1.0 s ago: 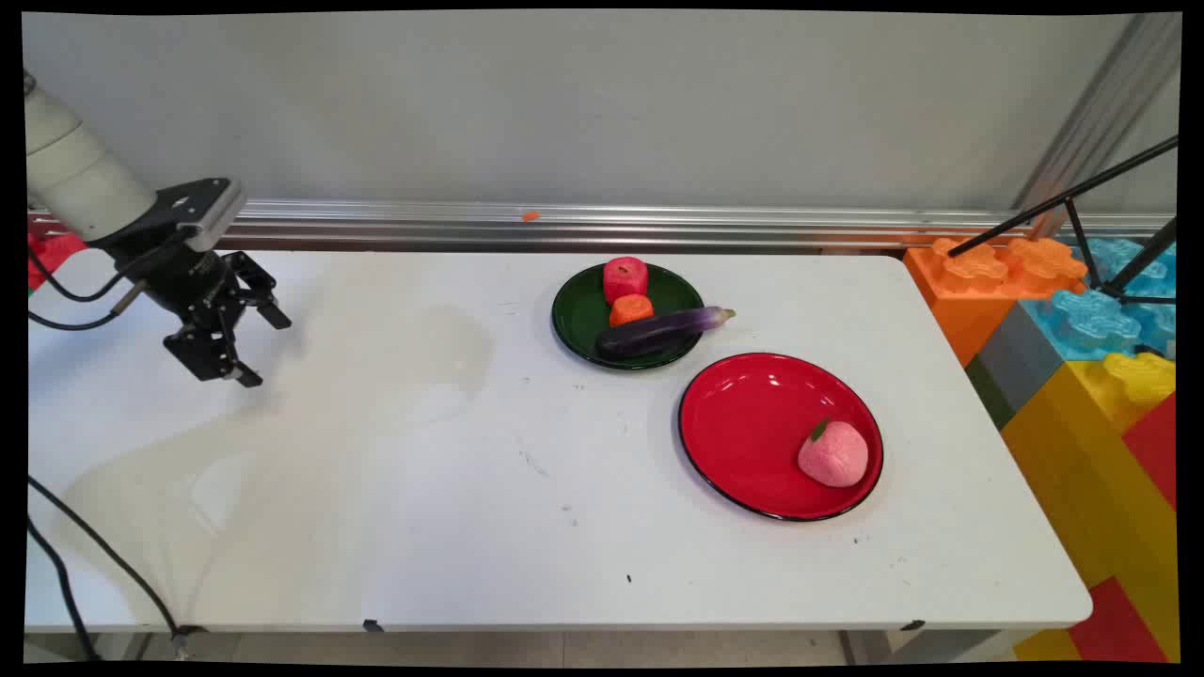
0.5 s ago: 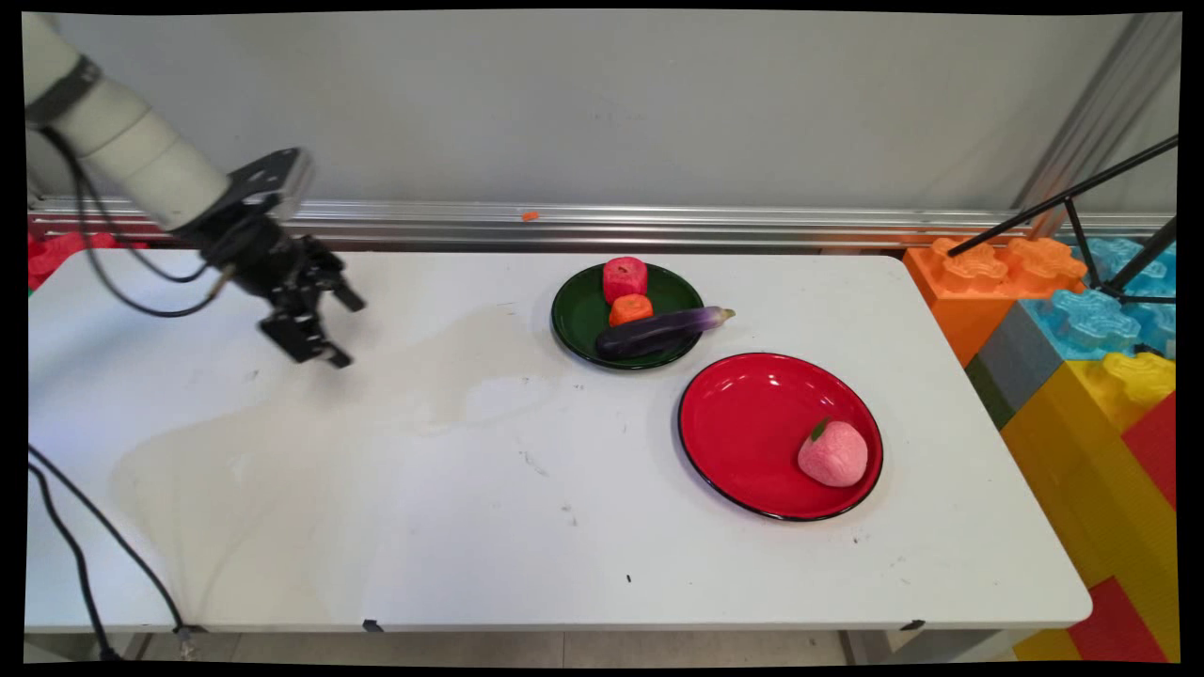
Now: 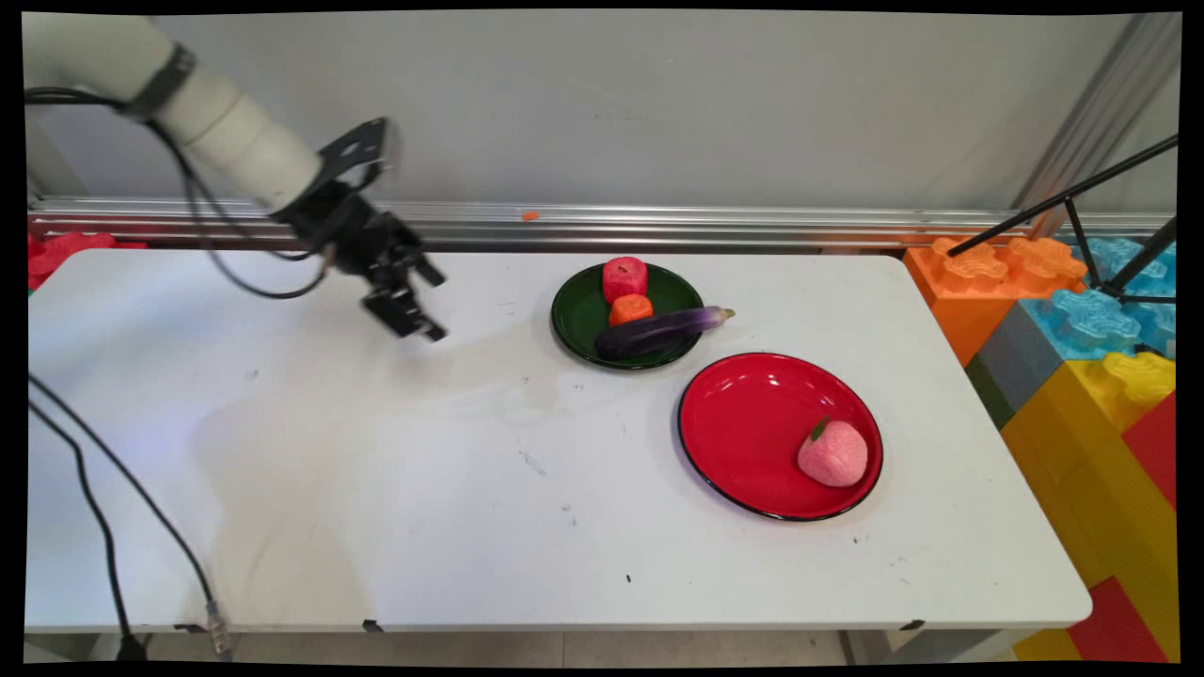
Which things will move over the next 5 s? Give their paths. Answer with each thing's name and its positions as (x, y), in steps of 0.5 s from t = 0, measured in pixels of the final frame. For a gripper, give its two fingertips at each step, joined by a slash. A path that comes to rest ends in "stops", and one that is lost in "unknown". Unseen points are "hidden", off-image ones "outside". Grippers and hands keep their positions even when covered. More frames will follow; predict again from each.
purple eggplant: (658, 333) (658, 333) (658, 333) (658, 333) (658, 333) (658, 333) (658, 333) (661, 331) (664, 333) (670, 320) (675, 303)
black robot gripper: (440, 337)/(442, 280) (532, 308)/(519, 256) (589, 307)/(574, 256) (643, 311)/(627, 262) (665, 327)/(656, 274) (670, 335)/(664, 284) (672, 335)/(668, 288) (677, 333)/(676, 311) (679, 333)/(679, 316) (685, 320)/(685, 303) (688, 300)/(690, 283)

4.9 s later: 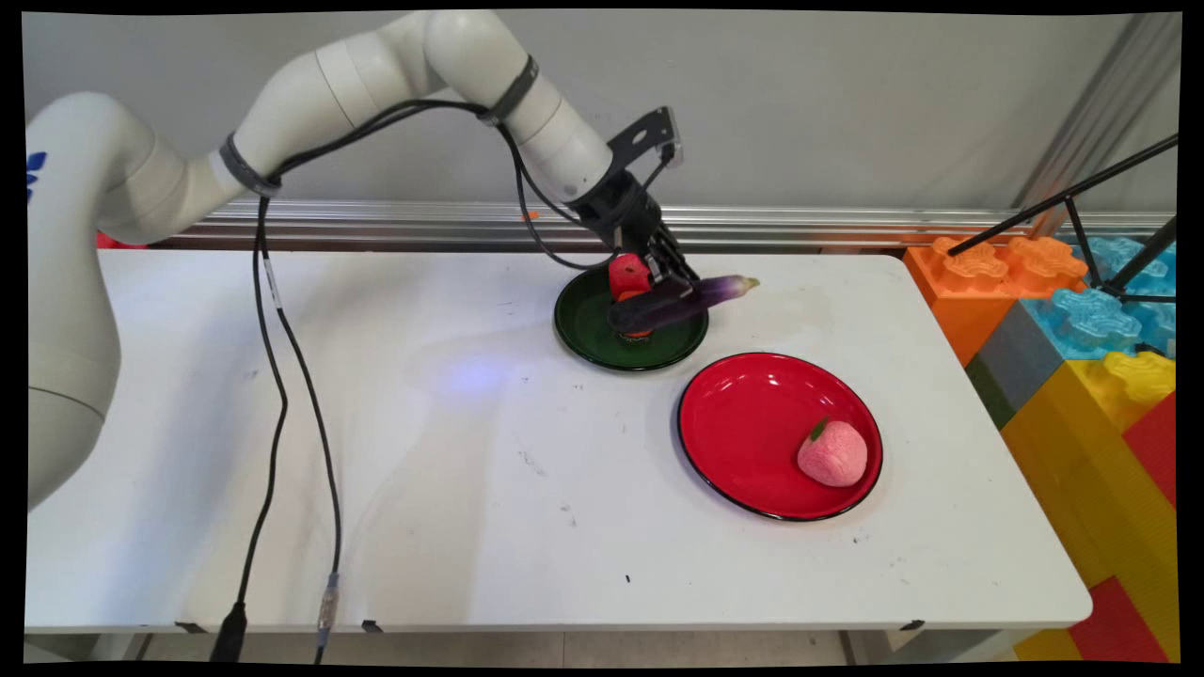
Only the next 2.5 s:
purple eggplant: (677, 303) (661, 301) (610, 347) (559, 394) (566, 403) (570, 408)
black robot gripper: (690, 301)/(692, 284) (676, 294)/(678, 279) (625, 342)/(627, 326) (574, 392)/(576, 375) (581, 401)/(583, 384) (585, 406)/(587, 389)

